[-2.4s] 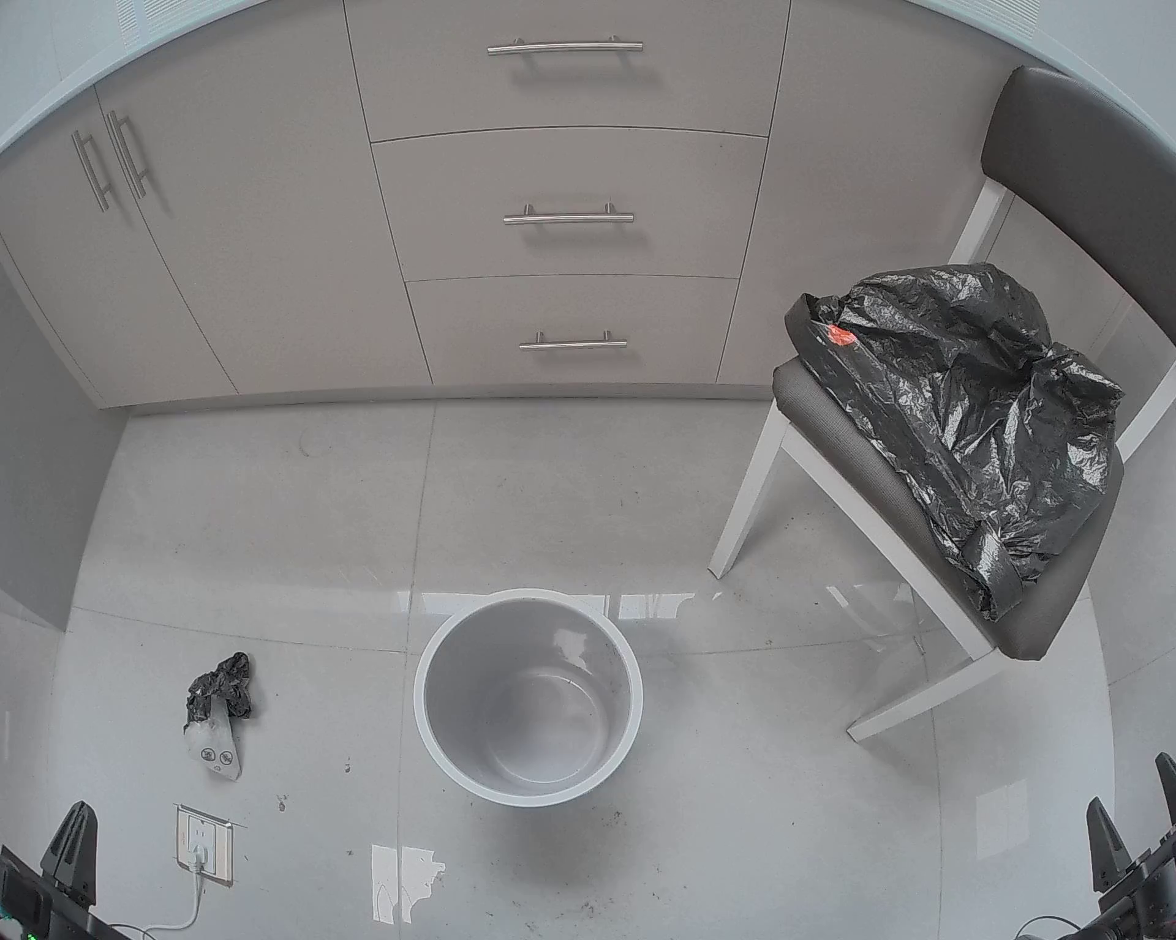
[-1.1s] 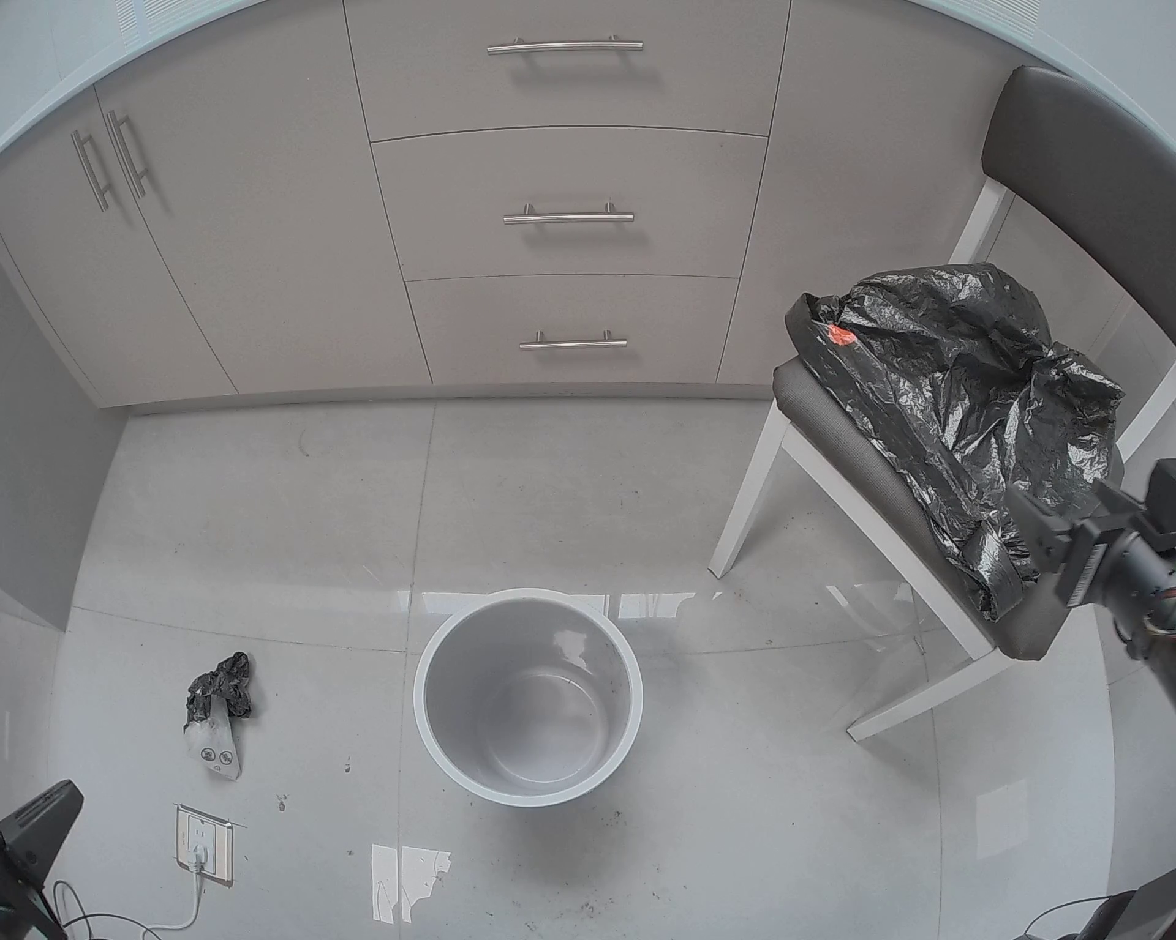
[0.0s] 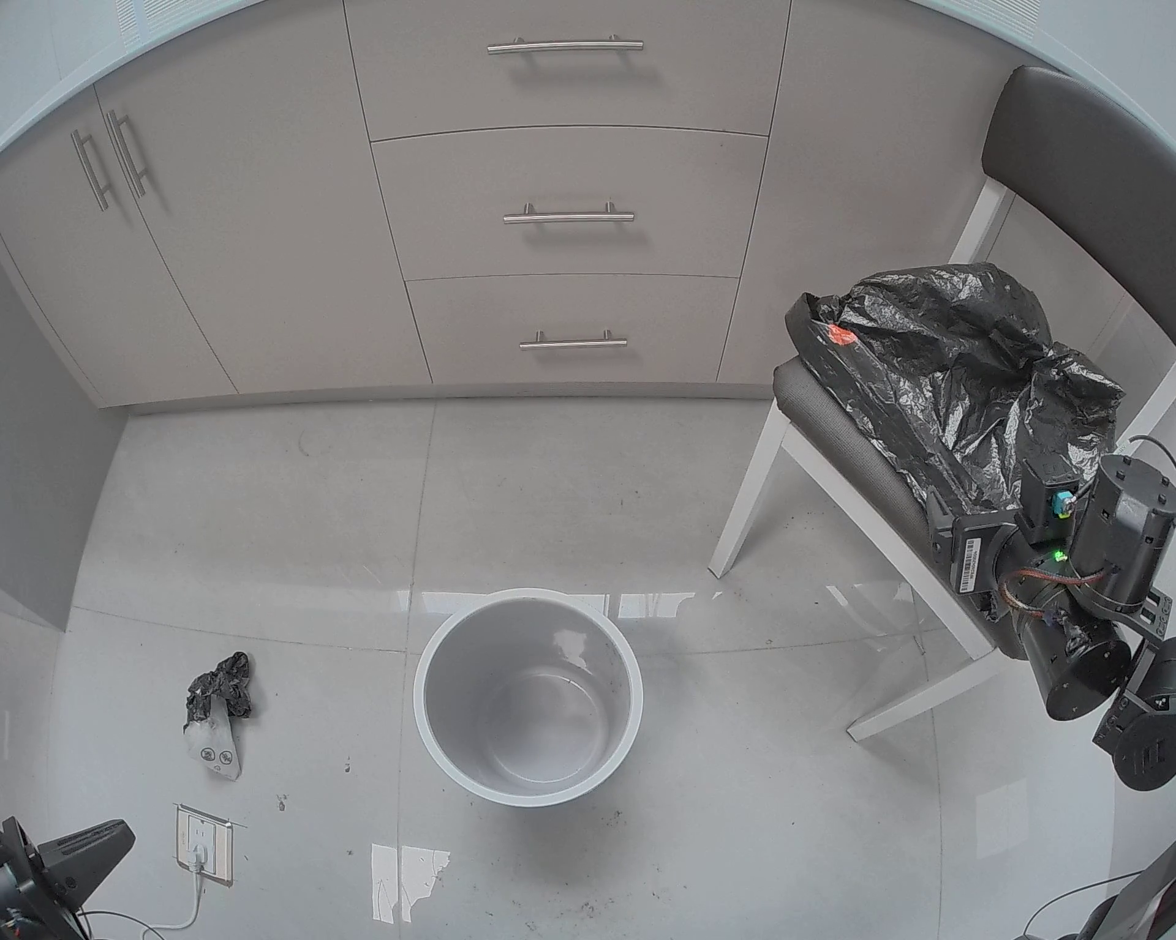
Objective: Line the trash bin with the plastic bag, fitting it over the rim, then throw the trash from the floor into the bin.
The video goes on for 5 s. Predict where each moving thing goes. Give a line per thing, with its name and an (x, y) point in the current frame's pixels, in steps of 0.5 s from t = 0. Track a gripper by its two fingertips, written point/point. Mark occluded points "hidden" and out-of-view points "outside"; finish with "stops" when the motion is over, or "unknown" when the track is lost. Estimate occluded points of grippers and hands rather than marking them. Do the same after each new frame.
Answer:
black plastic bag: (974, 408) (975, 410) (975, 411) (973, 409) (971, 403) (967, 393) (965, 383) (965, 376) (958, 366) (950, 357) (923, 344)
robot's right gripper: (939, 483)/(1044, 471) (981, 532)/(1079, 525) (993, 568)/(1088, 557) (987, 586)/(1084, 570) (1014, 570)/(1106, 564) (1025, 540)/(1112, 545) (1021, 534)/(1106, 543) (1048, 510)/(1113, 523) (1069, 467)/(1072, 468) (1018, 468)/(1021, 470) (947, 439)/(950, 442)

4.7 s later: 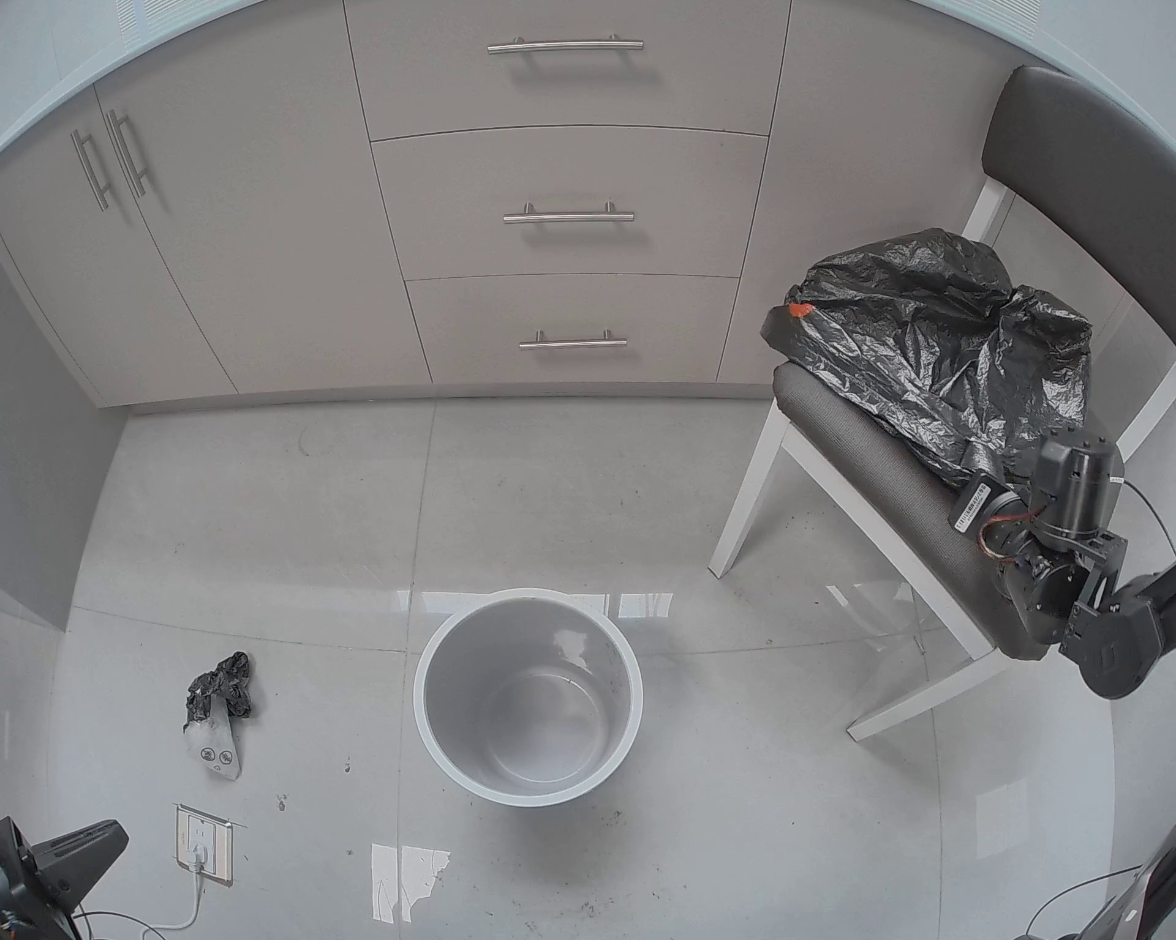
black plastic bag: (948, 354) (906, 338) (854, 350) (815, 390) (785, 433) (790, 438) (812, 422) (835, 429) (857, 452) (860, 470) (830, 476)
robot's left gripper: (122, 830)/(124, 832) (124, 832)/(126, 835) (122, 826)/(123, 828) (141, 750)/(143, 752) (283, 605)/(287, 606) (409, 565)/(526, 575) (475, 518)/(591, 524) (482, 505)/(594, 506) (514, 506)/(632, 510) (555, 507)/(634, 512) (588, 514)/(594, 514)
robot's right gripper: (986, 483)/(989, 485) (940, 378)/(943, 382) (880, 368)/(881, 373) (881, 349)/(881, 356) (855, 382)/(854, 388) (860, 367)/(859, 374) (886, 324)/(885, 331) (939, 320)/(936, 328) (951, 348)/(947, 356) (946, 356)/(941, 364) (946, 366)/(942, 374)

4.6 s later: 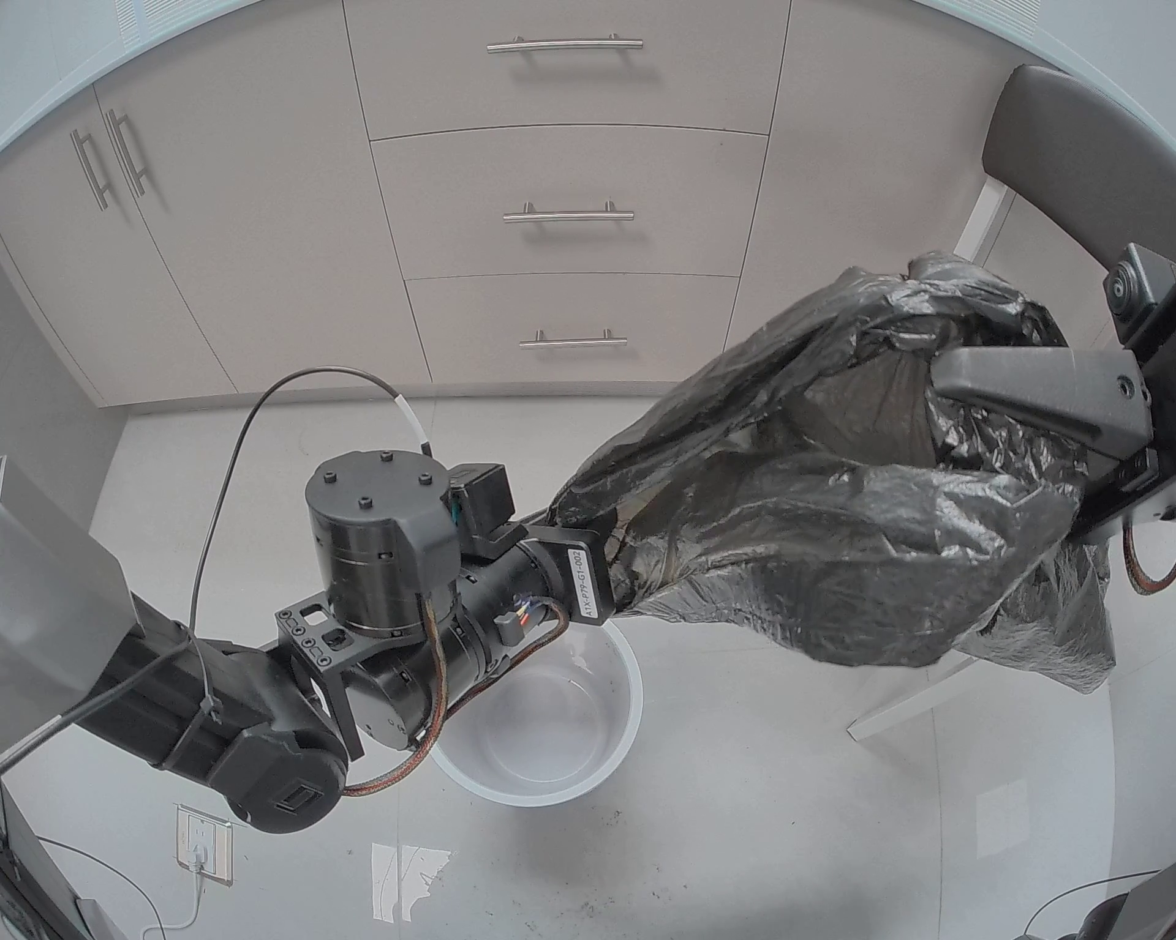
black plastic bag: (860, 474) (822, 477) (730, 484) (587, 534) (516, 596) (510, 625) (478, 656) (444, 695) (419, 714) (441, 705) (473, 690)
robot's left gripper: (577, 509)/(609, 511) (588, 520)/(593, 520) (507, 520)/(513, 520) (383, 590)/(388, 590) (402, 644)/(405, 643) (453, 650)/(457, 648) (429, 673)/(433, 671) (390, 711)/(393, 710) (372, 730)/(375, 728) (395, 710)/(398, 708) (427, 685)/(430, 683)
robot's right gripper: (948, 356)/(943, 364) (944, 372)/(939, 380) (882, 400)/(879, 404) (740, 481)/(742, 484) (627, 589)/(631, 593) (603, 612)/(608, 615) (525, 668)/(531, 670) (461, 710)/(466, 712) (437, 746)/(443, 747) (465, 733)/(470, 734) (495, 697)/(500, 698)

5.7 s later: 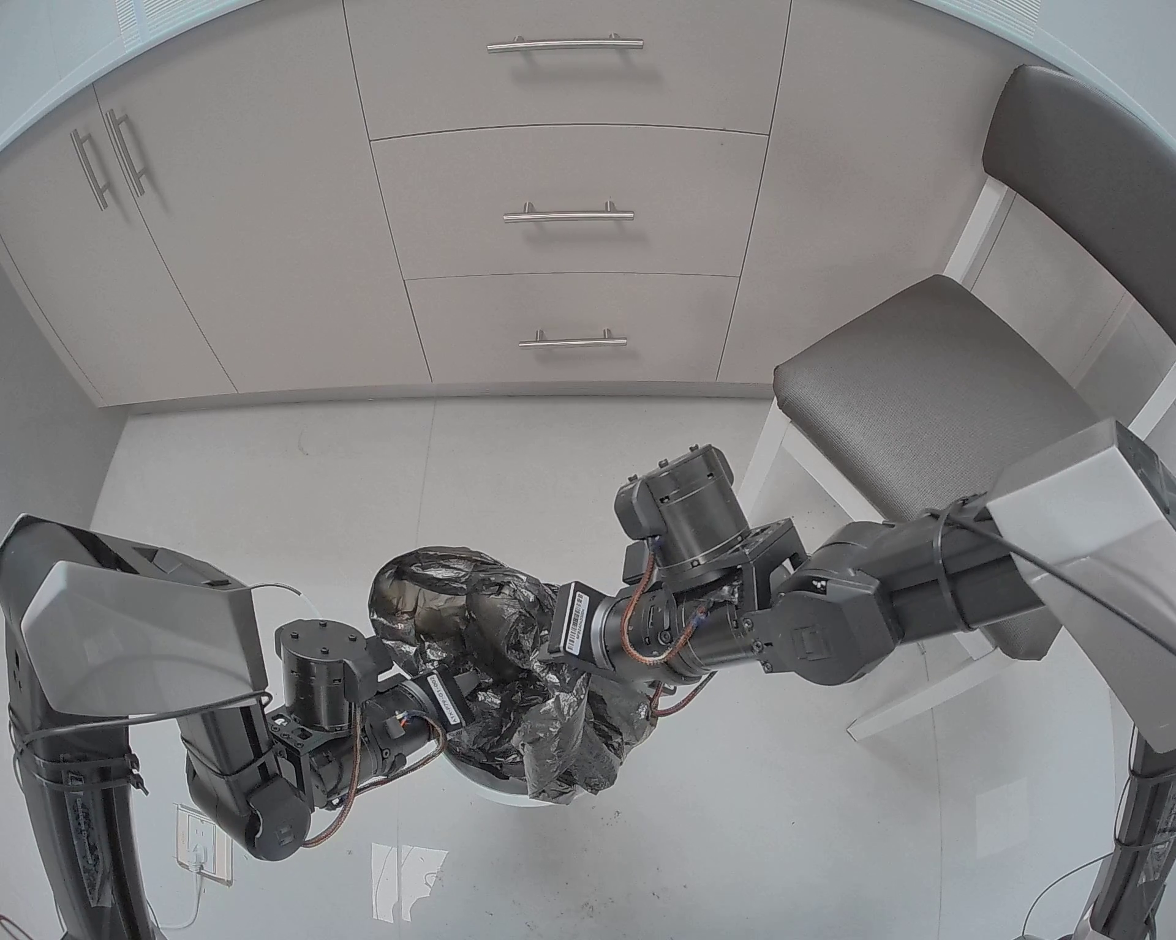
black plastic bag: (518, 670) (502, 686) (486, 702) (486, 726) (475, 737) (481, 741) (496, 735) (510, 713) (513, 695) (515, 680) (514, 672)
robot's left gripper: (473, 679)/(476, 677) (432, 675)/(435, 673) (382, 679)/(385, 677) (382, 703)/(385, 702) (384, 707)/(387, 706) (380, 718)/(383, 718) (395, 700)/(397, 699) (409, 684)/(412, 683) (410, 672)/(413, 671) (411, 654)/(414, 653) (409, 641)/(412, 640)
robot's right gripper: (540, 647)/(544, 649) (549, 659)/(553, 660) (519, 705)/(524, 706) (529, 761)/(534, 762) (517, 787)/(523, 787) (508, 817)/(514, 817) (559, 748)/(563, 748) (580, 697)/(585, 697) (588, 657)/(593, 656) (623, 629)/(627, 629) (635, 607)/(639, 606)

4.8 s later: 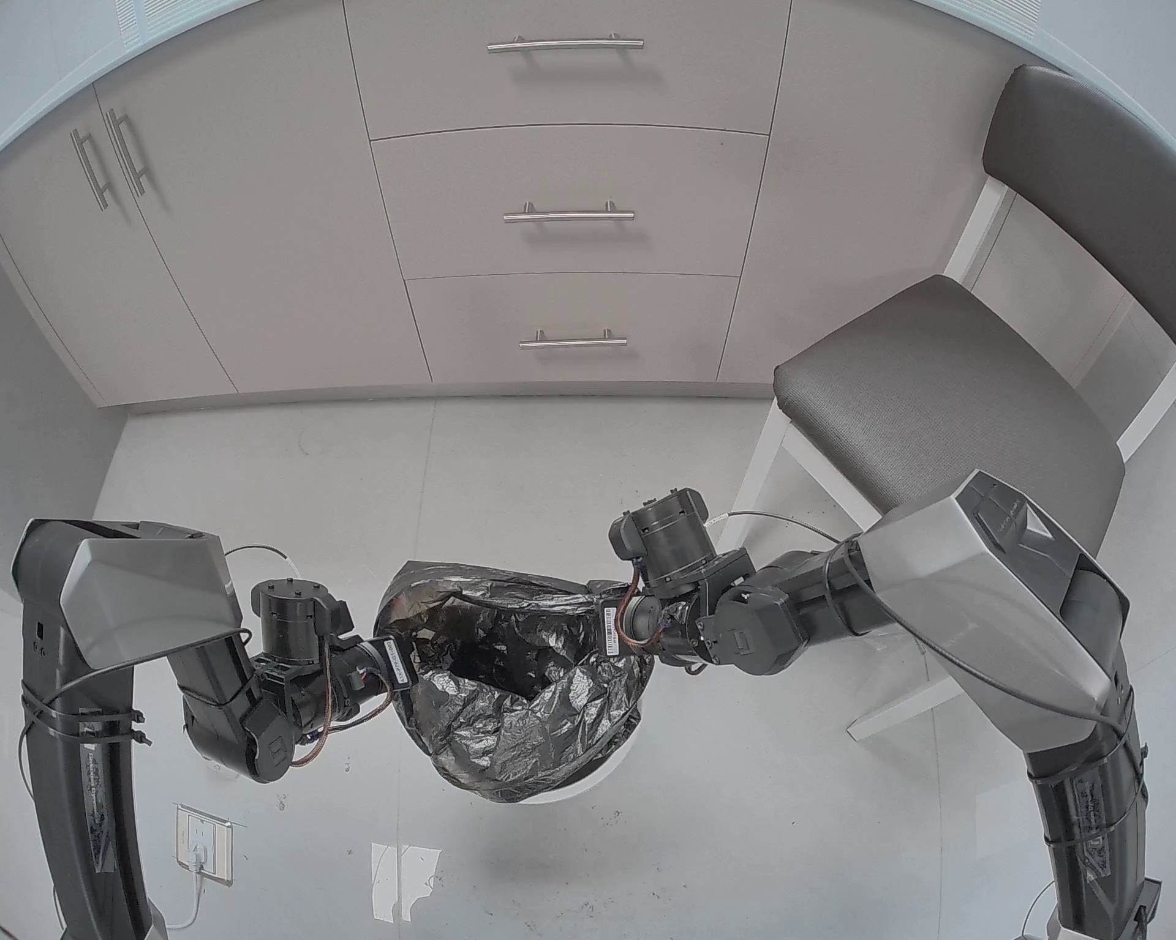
robot's left gripper: (408, 645)/(411, 645) (409, 641)/(413, 640) (409, 638)/(412, 638) (405, 637)/(408, 636) (405, 639)/(409, 638) (407, 636)/(410, 636) (373, 634)/(443, 619) (375, 604)/(444, 587) (383, 582)/(452, 563) (389, 611)/(460, 595) (409, 597)/(484, 594)
robot's right gripper: (625, 614)/(629, 613) (648, 624)/(652, 624) (616, 692)/(620, 692) (640, 686)/(645, 685) (643, 662)/(647, 662) (637, 655)/(641, 654) (637, 653)/(642, 653) (640, 648)/(644, 648) (634, 636)/(639, 635) stops

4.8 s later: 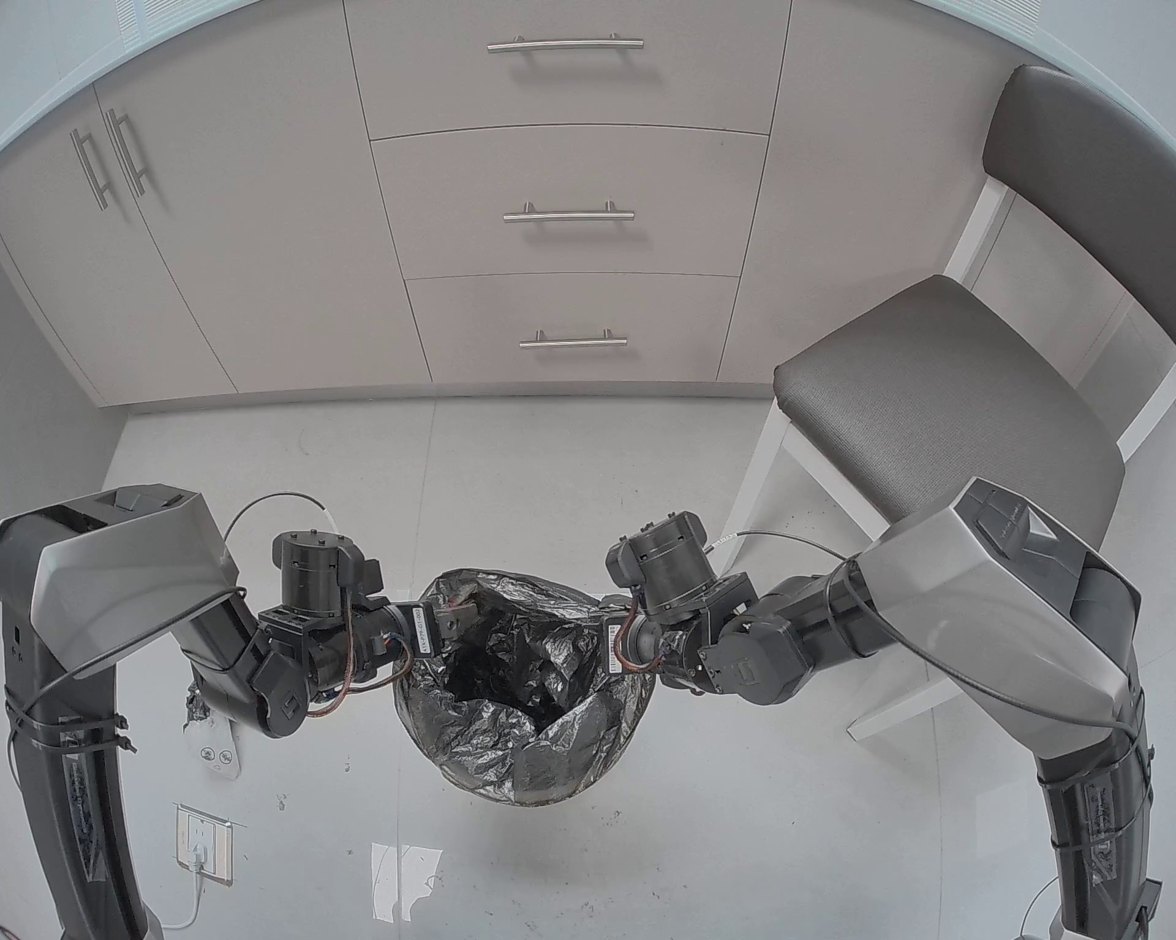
robot's left gripper: (398, 613)/(472, 610) (427, 574)/(501, 569) (438, 569)/(511, 562) (431, 570)/(504, 563) (432, 573)/(505, 564) (432, 578)/(505, 569) (432, 586)/(505, 577) (421, 603)/(497, 592) (396, 551)/(469, 529) stops
robot's right gripper: (634, 628)/(638, 628) (626, 630)/(630, 630) (614, 629)/(642, 627) (583, 619)/(674, 615) (606, 586)/(695, 588) (625, 595)/(710, 597) (629, 598)/(712, 601) (635, 596)/(718, 598) (624, 592)/(713, 581) (659, 652)/(749, 638) (600, 705)/(696, 678)

